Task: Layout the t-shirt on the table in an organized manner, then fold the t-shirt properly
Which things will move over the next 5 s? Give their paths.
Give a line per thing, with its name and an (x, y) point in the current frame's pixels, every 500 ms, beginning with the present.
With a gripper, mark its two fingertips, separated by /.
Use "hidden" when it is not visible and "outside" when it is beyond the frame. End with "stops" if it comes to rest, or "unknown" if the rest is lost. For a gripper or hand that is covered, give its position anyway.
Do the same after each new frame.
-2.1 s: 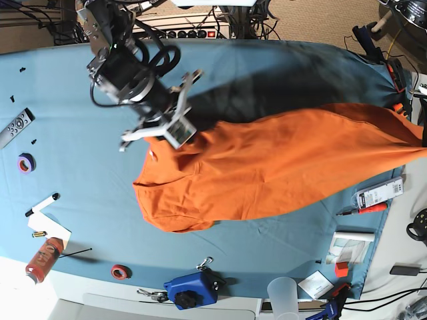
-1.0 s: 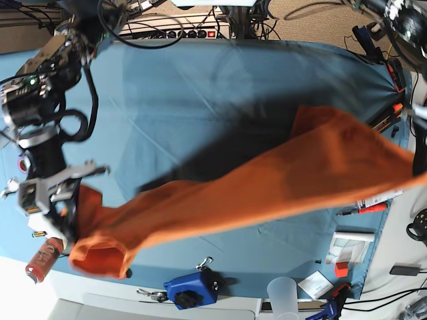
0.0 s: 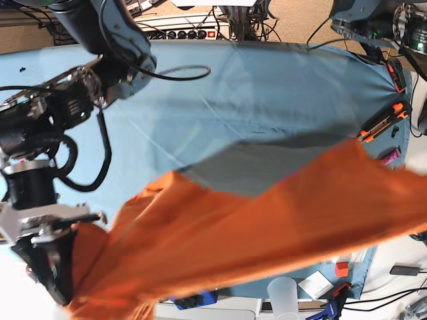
orange t-shirt: (247, 232) (233, 210) (215, 205) (191, 225) (193, 221) (195, 217) stops
robot's left gripper: outside outside (357, 248)/(356, 247) (308, 306)/(296, 303) (320, 317)/(300, 314) (316, 303)/(298, 297) (323, 300)/(309, 296) (377, 242)/(363, 242) outside outside outside
robot's right gripper: (72, 299)/(71, 299) (71, 267)/(70, 266) (60, 245)/(59, 244) (59, 280)/(51, 277) (62, 277)/(51, 273) (66, 267)/(54, 263) (71, 252)/(59, 249) (83, 193)/(69, 195) (131, 131)/(118, 133) (131, 143)/(119, 142) (148, 142)/(137, 143)

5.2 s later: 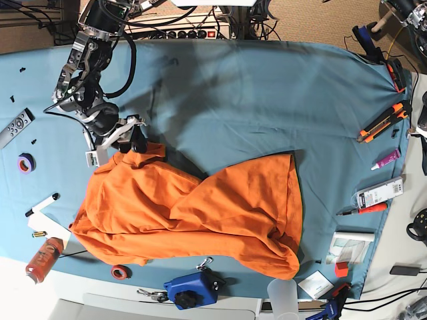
orange t-shirt: (195, 214) (192, 214) (187, 213) (184, 212) (181, 209) (181, 209) (181, 209) (181, 209) (179, 210) (181, 204) (190, 188)
robot's left gripper: outside outside outside (355, 151)/(342, 146) (269, 158)/(255, 152) (256, 154)/(242, 150) (263, 156)/(247, 151) (255, 158)/(254, 158) (296, 195)/(296, 195) (333, 183)/(333, 183) (360, 159)/(360, 159)
robot's right gripper: (148, 145)/(136, 146) (133, 160)/(132, 160) (97, 193)/(96, 193) (81, 176)/(80, 176) (83, 167)/(82, 167) (83, 167)/(82, 167) (83, 166)/(83, 166) (83, 166)/(83, 166) (65, 173)/(64, 173) (59, 168)/(58, 168) (70, 128)/(69, 128)

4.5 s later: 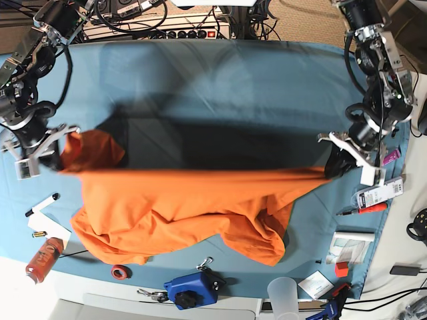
orange t-shirt: (181, 203) (191, 187) (199, 182) (211, 179) (218, 177) (218, 177) (218, 175) stops
robot's left gripper: (334, 181)/(333, 181) (361, 158)/(360, 158) (365, 145)/(364, 145) (384, 149)/(384, 149) (390, 155)/(390, 155) (390, 155)/(390, 155) (389, 151)/(388, 151) (385, 123)/(384, 123) (385, 127)/(385, 127) stops
robot's right gripper: (63, 164)/(62, 164) (70, 127)/(69, 127) (79, 116)/(69, 120) (129, 91)/(121, 92) (137, 120)/(129, 120) (139, 118)/(138, 118) (110, 94)/(110, 94) (66, 90)/(66, 90) (114, 89)/(102, 90) (150, 104)/(140, 105) (139, 101)/(139, 101)

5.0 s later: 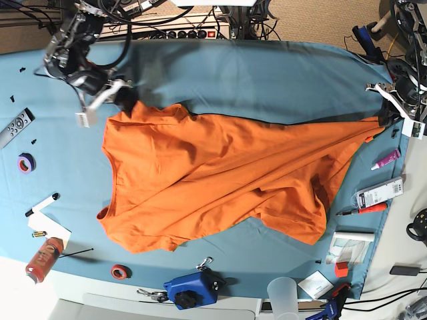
orange t-shirt: (220, 173) (216, 169) (216, 162) (217, 157) (217, 157) (221, 153) (221, 153) (210, 149) (202, 143) (199, 139) (199, 146)
robot's left gripper: (386, 128)/(385, 128) (386, 130)/(386, 130) (384, 124)/(384, 124) (367, 86)/(367, 86) (372, 92)/(371, 92) (388, 103)/(387, 102) (388, 104)/(387, 104) (385, 103)/(384, 103) (356, 87)/(355, 87) (346, 64)/(346, 64) (348, 100)/(348, 100)
robot's right gripper: (139, 101)/(139, 101) (104, 106)/(103, 106) (98, 78)/(98, 78) (76, 63)/(76, 63) (78, 77)/(71, 76) (114, 82)/(108, 80) (142, 81)/(132, 81) (135, 80)/(134, 79) (86, 69)/(85, 69) (86, 70)/(85, 70) (82, 99)/(81, 99)

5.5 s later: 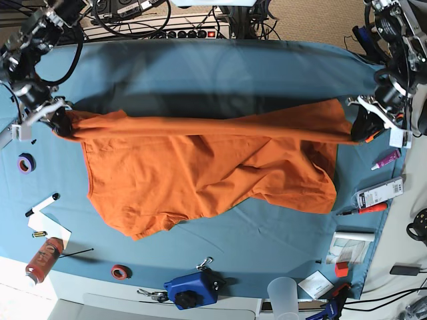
orange t-shirt: (202, 162) (203, 166) (203, 171) (204, 171) (204, 171) (204, 171) (204, 171) (204, 171) (204, 171) (204, 171) (198, 171)
robot's left gripper: (359, 143)/(359, 143) (341, 166)/(341, 166) (337, 178)/(337, 178) (339, 182)/(333, 181) (352, 185)/(338, 184) (423, 150)/(410, 153) (421, 147)/(407, 150) (390, 138)/(376, 140) (344, 127)/(329, 128) (335, 133)/(322, 135) (333, 152)/(332, 152)
robot's right gripper: (72, 127)/(71, 127) (83, 157)/(82, 157) (93, 168)/(93, 168) (94, 169)/(91, 169) (95, 190)/(87, 190) (63, 137)/(50, 136) (76, 135)/(67, 131) (94, 139)/(84, 135) (99, 140)/(89, 137) (97, 138)/(91, 136) (73, 144)/(72, 144)

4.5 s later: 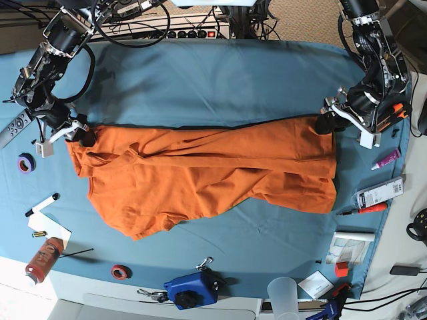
orange t-shirt: (204, 171) (198, 171) (194, 168) (195, 153) (195, 136) (196, 131) (196, 130) stops
robot's left gripper: (335, 133)/(322, 135) (333, 152)/(332, 152) (337, 140)/(336, 140) (346, 125)/(344, 125) (350, 103)/(349, 103) (348, 98)/(347, 99) (356, 99)/(344, 98) (384, 119)/(371, 119) (386, 123)/(373, 123) (387, 129)/(373, 129) (387, 129)/(373, 129)
robot's right gripper: (97, 138)/(91, 136) (73, 144)/(72, 144) (75, 131)/(74, 131) (68, 117)/(67, 117) (68, 97)/(67, 97) (76, 91)/(75, 91) (66, 105)/(61, 104) (33, 113)/(26, 112) (66, 182)/(59, 181) (113, 177)/(104, 180) (101, 168)/(100, 169)

